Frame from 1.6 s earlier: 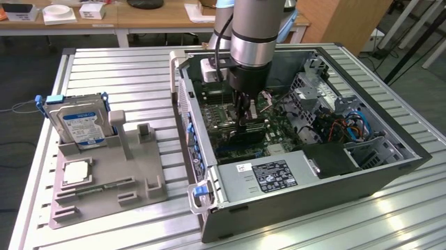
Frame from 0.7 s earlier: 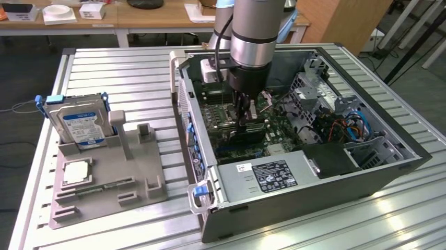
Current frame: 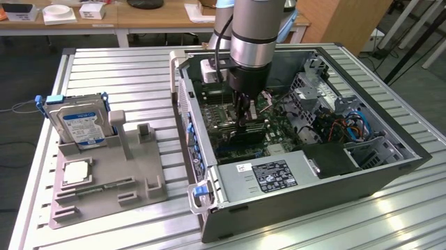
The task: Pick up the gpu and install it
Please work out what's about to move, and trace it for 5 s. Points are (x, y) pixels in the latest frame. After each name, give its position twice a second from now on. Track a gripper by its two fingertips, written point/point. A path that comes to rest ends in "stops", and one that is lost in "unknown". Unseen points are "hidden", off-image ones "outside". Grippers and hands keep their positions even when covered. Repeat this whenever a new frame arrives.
gripper: (239, 130)/(239, 132) (239, 128)/(240, 130) (239, 128)/(240, 129) (236, 128)/(237, 130) (234, 129)/(234, 130) (230, 129)/(231, 131) (227, 130)/(227, 131) (224, 130)/(225, 132) stops

